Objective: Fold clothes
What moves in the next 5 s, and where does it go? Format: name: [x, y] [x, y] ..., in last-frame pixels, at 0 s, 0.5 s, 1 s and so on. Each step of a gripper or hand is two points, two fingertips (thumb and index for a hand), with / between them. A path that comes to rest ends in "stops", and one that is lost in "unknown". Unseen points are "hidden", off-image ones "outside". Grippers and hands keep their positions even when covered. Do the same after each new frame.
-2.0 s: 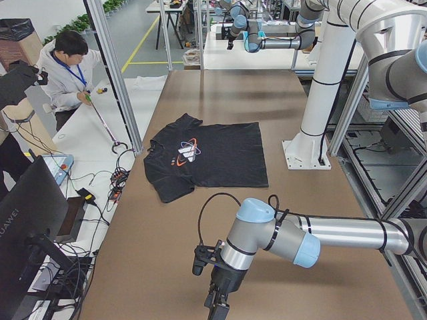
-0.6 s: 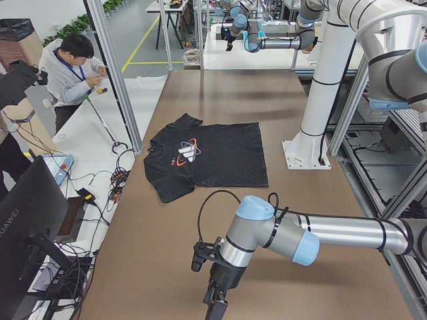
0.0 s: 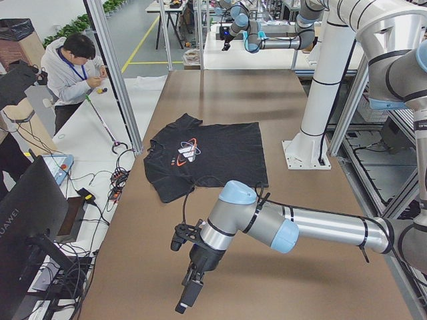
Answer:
left gripper: [177, 311]/[182, 313] [163, 281]/[167, 283] [148, 251]/[151, 253] [149, 227]/[152, 230] [152, 212]/[156, 215] [156, 209]/[159, 212] [159, 207]/[163, 209] [160, 203]/[164, 205] [160, 200]/[163, 201] [159, 196]/[161, 198] [162, 188]/[164, 190]
right gripper: [222, 50]/[225, 51] [216, 55]/[219, 55] [209, 59]/[213, 60] [202, 73]/[205, 74] [197, 84]/[201, 85] [197, 89]/[201, 90] [197, 95]/[201, 95] stops
hand on the left: [99, 79]/[103, 79] [100, 77]/[104, 78] [100, 76]/[104, 77] [99, 78]/[102, 79] [96, 81]/[100, 83] [94, 84]/[97, 86] [91, 87]/[94, 89] [91, 88]/[93, 90] [91, 89]/[95, 91] stops

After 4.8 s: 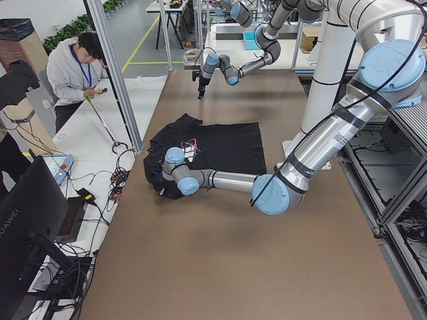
left gripper: [159, 194]/[161, 195] [167, 180]/[169, 181] [174, 165]/[176, 167] [182, 152]/[184, 153] [183, 151]/[186, 152] [184, 151]/[188, 152] [184, 154]/[188, 155] stops
right gripper: [198, 98]/[202, 99] [198, 98]/[202, 99] [198, 98]/[202, 99] [198, 99]/[202, 99] [199, 100]/[202, 100] [195, 103]/[199, 104] [187, 111]/[191, 111] [183, 115]/[187, 115] [183, 116]/[186, 116] stops

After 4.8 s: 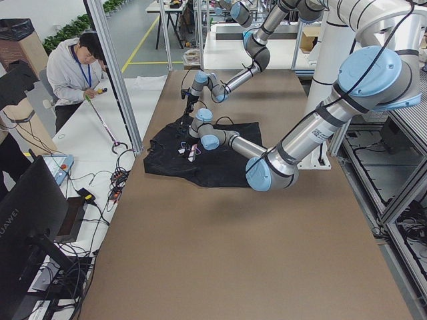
left gripper: [184, 156]/[188, 157] [183, 155]/[186, 157] [181, 155]/[184, 156] [180, 154]/[183, 156] [181, 156]/[184, 158] [182, 158]/[185, 160] [197, 161]/[201, 163] [227, 166]/[231, 168] [252, 174]/[255, 175] [265, 181]/[269, 182] [267, 186]/[271, 187]
right gripper: [184, 117]/[186, 117] [184, 120]/[186, 121] [183, 124]/[185, 124] [183, 127]/[185, 128] [187, 130]/[189, 130] [190, 132]/[193, 133] [204, 132]/[207, 133] [230, 130]/[233, 131] [245, 126]/[249, 127] [250, 121]/[254, 122] [251, 119]/[254, 120]

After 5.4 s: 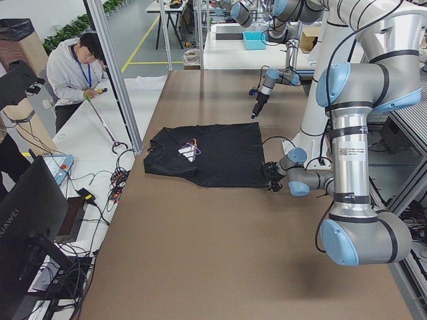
left gripper: [269, 190]/[273, 191] [269, 189]/[272, 190] [268, 187]/[271, 188] [268, 185]/[270, 186] [267, 181]/[269, 182] [267, 177]/[269, 179] [265, 174]/[267, 175] [261, 171]/[263, 172] [257, 167]/[259, 169] [260, 158]/[262, 160] [264, 148]/[266, 149]
right gripper: [252, 118]/[255, 119] [252, 118]/[255, 119] [252, 118]/[255, 119] [252, 118]/[255, 119] [254, 119]/[257, 120] [256, 121]/[258, 121] [257, 120]/[258, 121] [255, 116]/[257, 117] [253, 112]/[255, 113] [255, 107]/[257, 107] [258, 102]/[260, 102]

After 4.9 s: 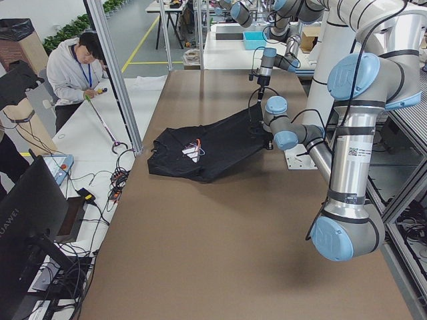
black printed T-shirt: [209, 147] [212, 149] [215, 151] [218, 154] [214, 153] [208, 151] [207, 154] [205, 156] stops
left gripper: [266, 148]/[268, 149] [259, 149]/[261, 150] [252, 150]/[254, 151] [245, 151]/[247, 151] [219, 151]/[221, 152] [190, 151]/[192, 152] [182, 160]/[184, 161] [174, 169]/[176, 170] [168, 178]/[171, 179] [189, 192]/[193, 193] [207, 194]/[211, 196]
right gripper: [258, 101]/[260, 102] [256, 103]/[258, 104] [253, 105]/[255, 105] [250, 106]/[252, 107] [233, 103]/[235, 104] [214, 99]/[216, 100] [206, 106]/[208, 107] [199, 114]/[202, 115] [193, 121]/[196, 121] [196, 119]/[199, 120] [197, 120]/[200, 121]

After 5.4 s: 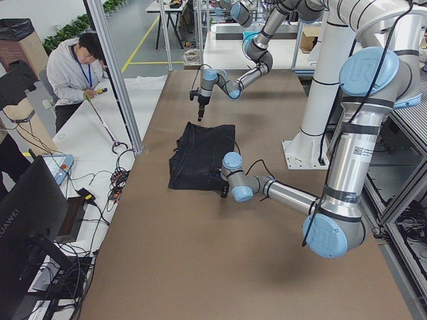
black printed T-shirt: [204, 159] [204, 159] [203, 159] [197, 158] [190, 158] [184, 158] [184, 159] [184, 160] stops
left gripper: [222, 197]/[225, 198] [223, 194]/[225, 195] [222, 190]/[224, 191] [198, 185]/[200, 186] [174, 180]/[176, 181] [150, 175]/[152, 176] [147, 179]/[149, 180] [144, 183]/[147, 184] [141, 187]/[145, 188] [142, 188]/[146, 190] [143, 190]/[147, 191]
right gripper: [198, 121]/[201, 121] [199, 121]/[201, 122] [199, 121]/[202, 122] [199, 122]/[202, 122] [199, 122]/[202, 123] [199, 123]/[203, 123] [198, 127]/[201, 127] [196, 131]/[199, 132] [194, 135]/[198, 135] [197, 135]/[200, 135] [201, 135]/[203, 135]

